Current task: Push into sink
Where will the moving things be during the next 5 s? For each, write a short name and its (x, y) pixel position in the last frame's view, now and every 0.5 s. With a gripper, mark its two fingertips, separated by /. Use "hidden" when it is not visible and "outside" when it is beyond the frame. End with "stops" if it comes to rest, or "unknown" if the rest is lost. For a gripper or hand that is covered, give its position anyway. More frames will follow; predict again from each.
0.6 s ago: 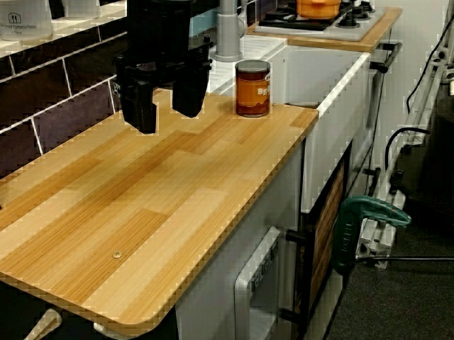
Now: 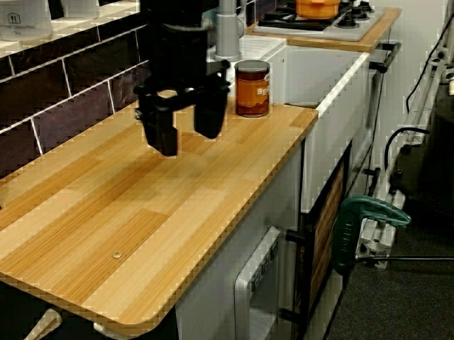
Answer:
orange bean can: (253, 89) (253, 89) (253, 89) (252, 85) (252, 82) (252, 79) hidden hidden hidden hidden hidden
black robot gripper: (167, 153)/(208, 135) (183, 147)/(216, 133) (199, 142)/(224, 130) (211, 124)/(235, 114) (223, 106)/(246, 98) (235, 89)/(257, 82) (242, 84)/(265, 77) stops

